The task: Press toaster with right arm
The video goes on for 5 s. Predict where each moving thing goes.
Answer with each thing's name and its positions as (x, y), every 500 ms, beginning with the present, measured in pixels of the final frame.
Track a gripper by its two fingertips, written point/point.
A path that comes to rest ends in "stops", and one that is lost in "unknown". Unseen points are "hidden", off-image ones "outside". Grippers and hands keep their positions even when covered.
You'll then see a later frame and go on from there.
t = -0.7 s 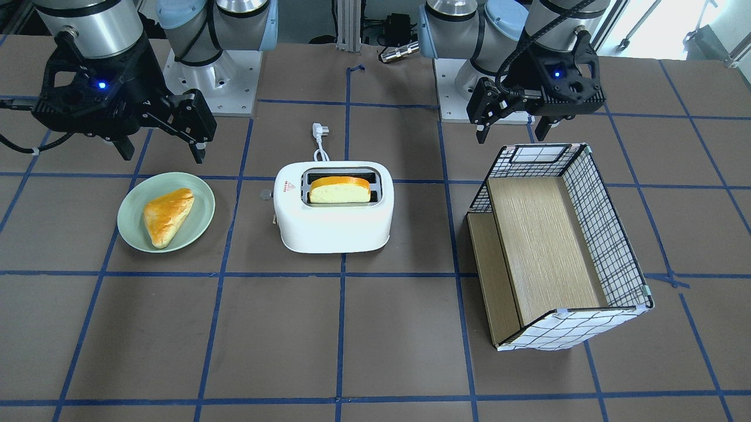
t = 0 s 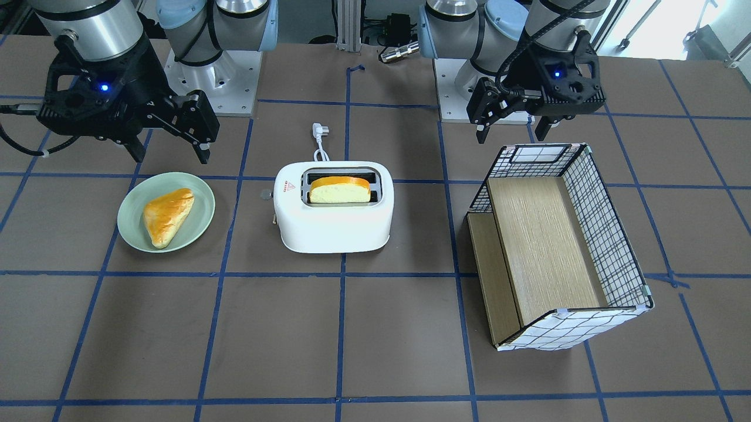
robot's right gripper: (208, 161)/(147, 159) (215, 159)/(204, 159) (235, 171)/(235, 171) (250, 182)/(250, 182) (264, 188)/(264, 188) (269, 191)/(269, 191) (270, 191)/(270, 191) (269, 195)/(269, 195) (269, 199)/(269, 200) stops

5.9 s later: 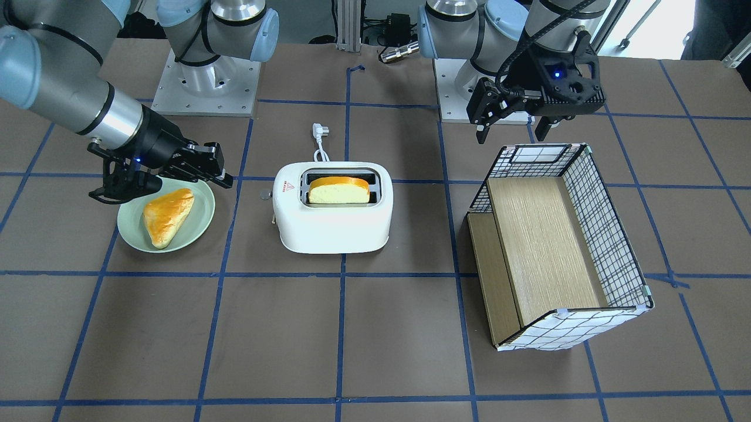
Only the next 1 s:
robot's right gripper: (233, 185)/(233, 185) (175, 153)/(175, 153) (160, 164)/(151, 163)

